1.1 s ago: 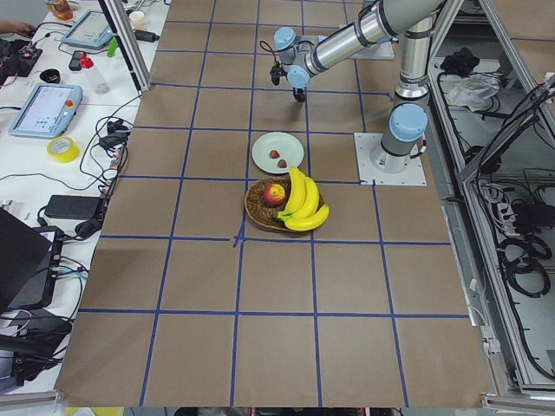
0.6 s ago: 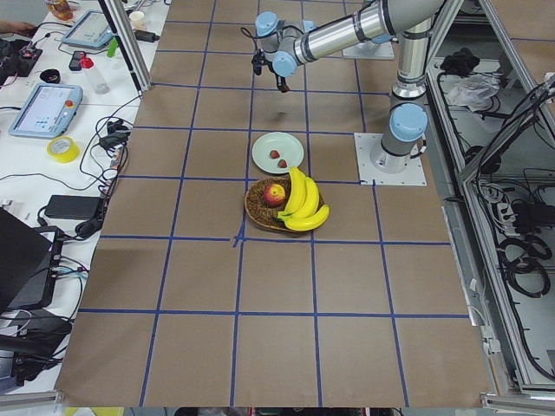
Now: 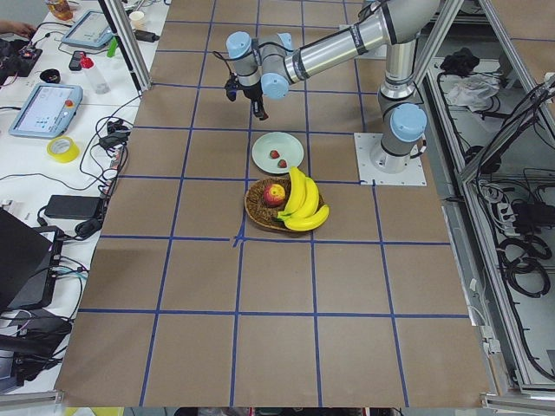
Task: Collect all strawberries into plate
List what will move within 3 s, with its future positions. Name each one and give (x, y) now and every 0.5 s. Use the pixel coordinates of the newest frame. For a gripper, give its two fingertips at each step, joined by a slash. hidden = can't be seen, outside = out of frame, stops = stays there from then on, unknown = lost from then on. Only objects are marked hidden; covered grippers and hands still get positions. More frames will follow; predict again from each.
red strawberry: (264, 116) (271, 128) (277, 139) stops
robot's left gripper: (263, 119)/(263, 114) (270, 143)/(270, 138) (271, 151)/(270, 137) (257, 143)/(256, 125) (245, 123)/(244, 105) (248, 105)/(247, 88) (255, 86)/(254, 69)

